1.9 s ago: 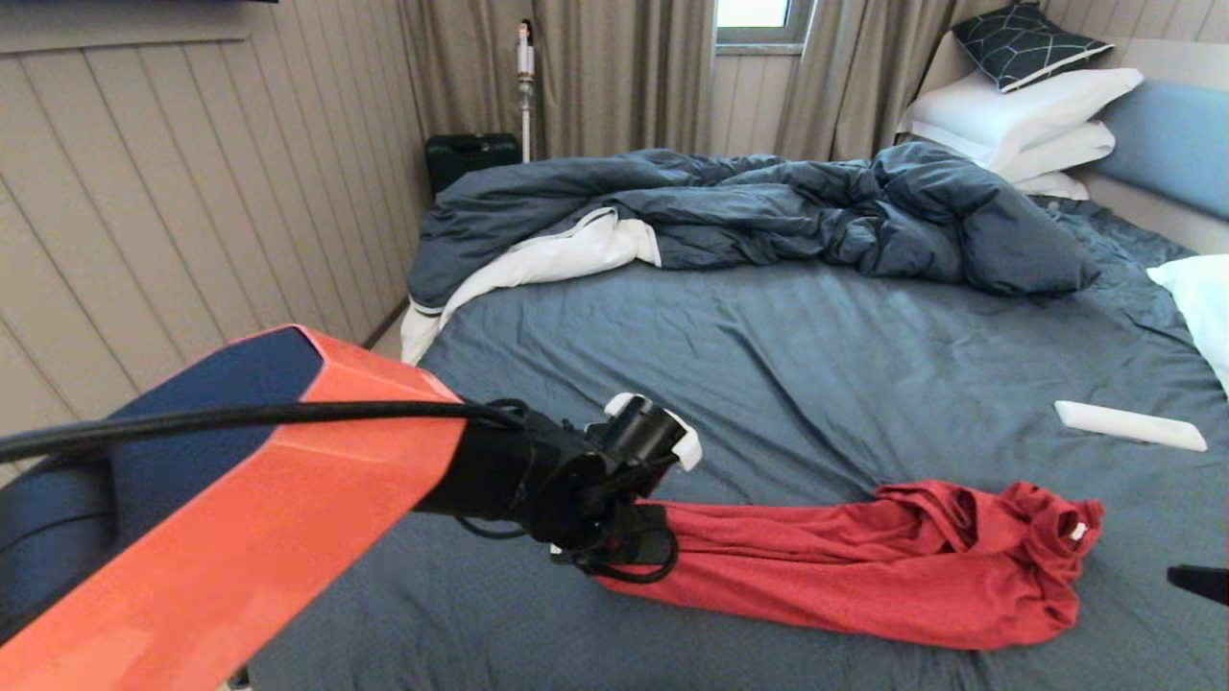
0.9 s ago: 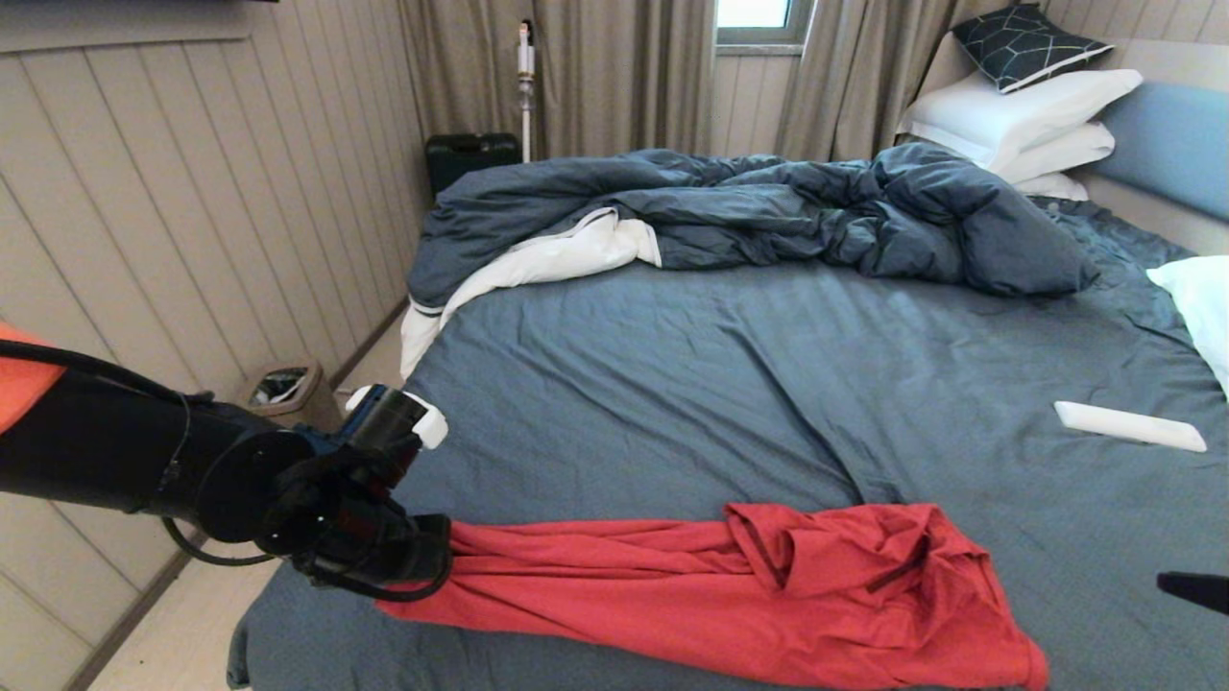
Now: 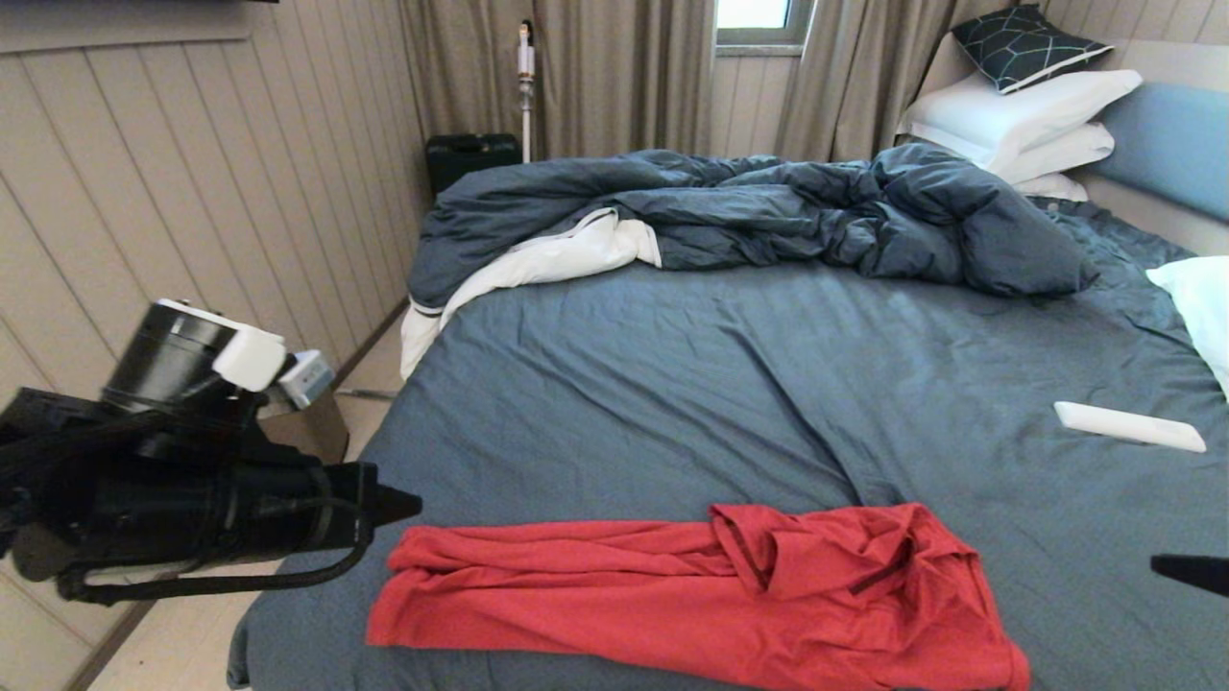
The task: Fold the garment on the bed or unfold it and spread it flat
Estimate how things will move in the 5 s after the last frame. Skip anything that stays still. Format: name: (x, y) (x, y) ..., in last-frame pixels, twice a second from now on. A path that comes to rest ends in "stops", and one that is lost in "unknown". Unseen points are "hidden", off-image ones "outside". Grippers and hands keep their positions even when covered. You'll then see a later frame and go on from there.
robot's left gripper: (358, 521) (219, 623) (245, 617) (252, 642) (266, 651) (269, 656) stops
robot's right gripper: (1191, 574) (1131, 559) (1023, 530) (911, 501) (818, 500) (795, 501) (799, 491) (794, 531) (803, 539) (788, 462) (797, 377)

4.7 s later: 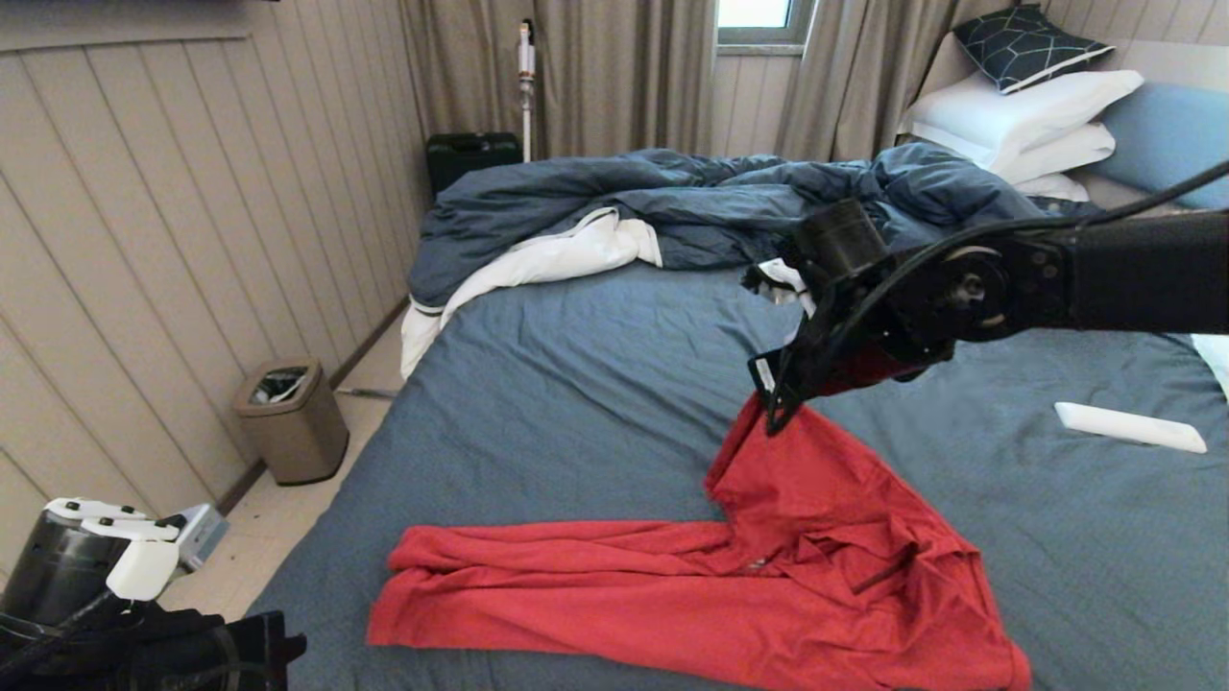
robot's left gripper: (272, 664) (275, 664) (291, 669) stops
robot's right gripper: (788, 387) (815, 377) (837, 368) (839, 374) (864, 343) (873, 336) (879, 330) (881, 332) (846, 340) (841, 356) (842, 346)

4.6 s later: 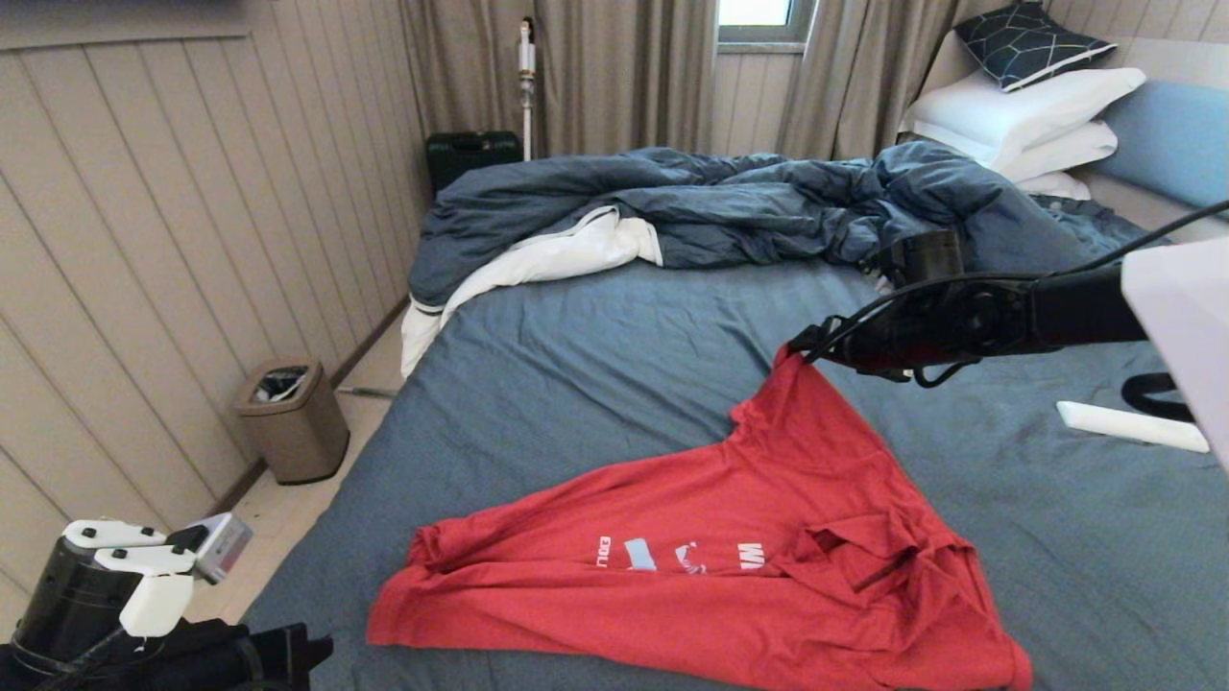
robot's right gripper: (837, 356) (845, 347) (844, 356) (858, 372) (843, 370) (873, 371) (926, 483) (1013, 553) (1024, 588) (970, 559) (927, 558)

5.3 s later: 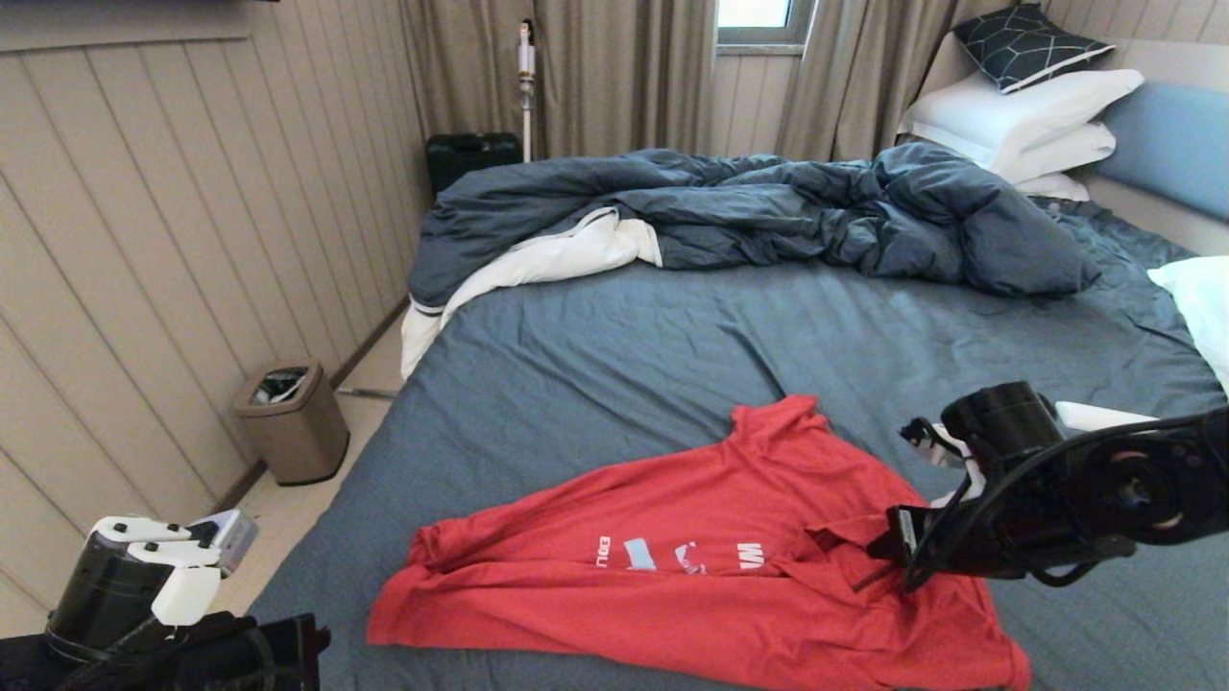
red T-shirt: (730, 568) (730, 569) (729, 572) (724, 581) (712, 596) stops
robot's right gripper: (908, 556) (916, 561) (1002, 656) outside outside outside outside outside outside outside (971, 689)

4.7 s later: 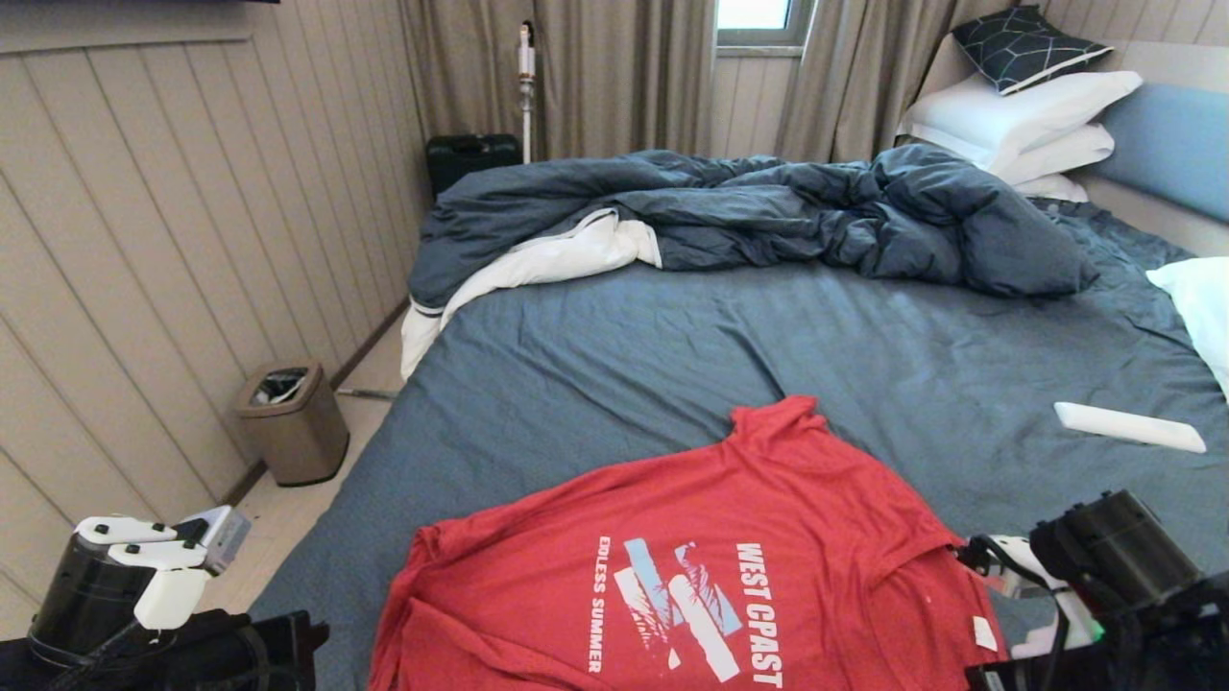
robot's left gripper: (296, 652) (292, 649) (317, 594) (374, 504) (399, 494) (457, 500) (469, 542) (464, 528) (454, 489) (436, 433) (431, 455)
robot's right gripper: outside (961, 660) (916, 548) (910, 471) (896, 439) (893, 418) stops

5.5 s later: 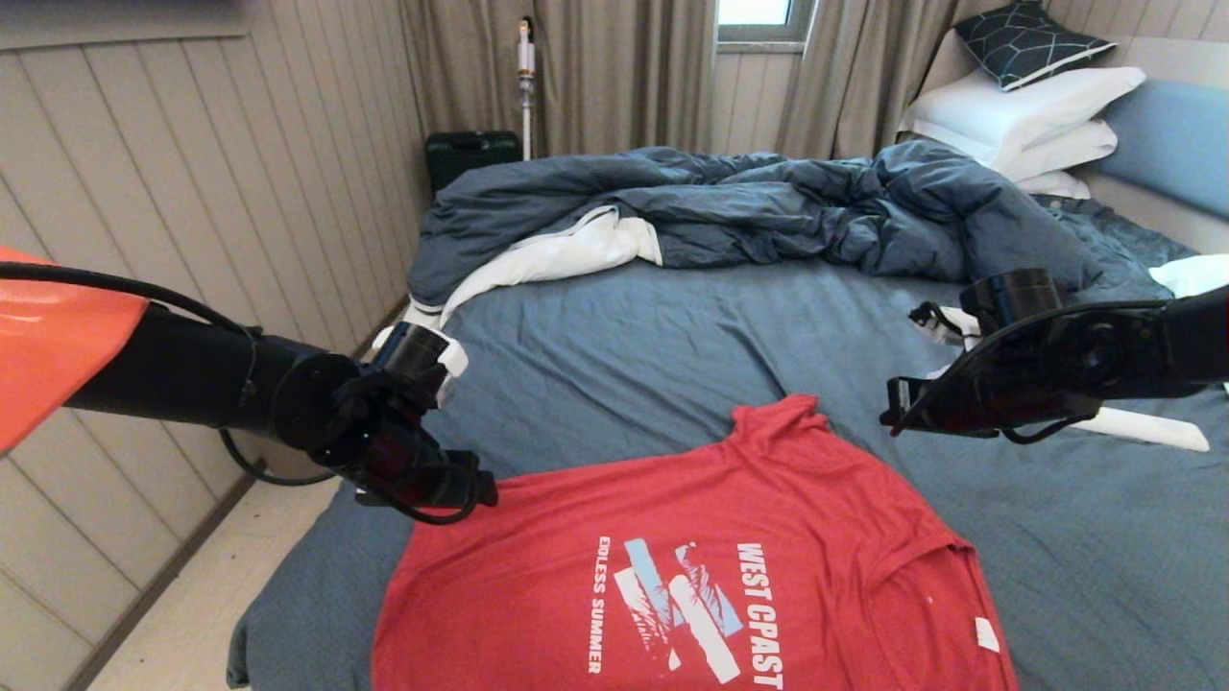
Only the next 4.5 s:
robot's right gripper: (896, 421) (896, 424) (895, 425) (892, 429) (887, 436) (877, 446) (874, 438) stops

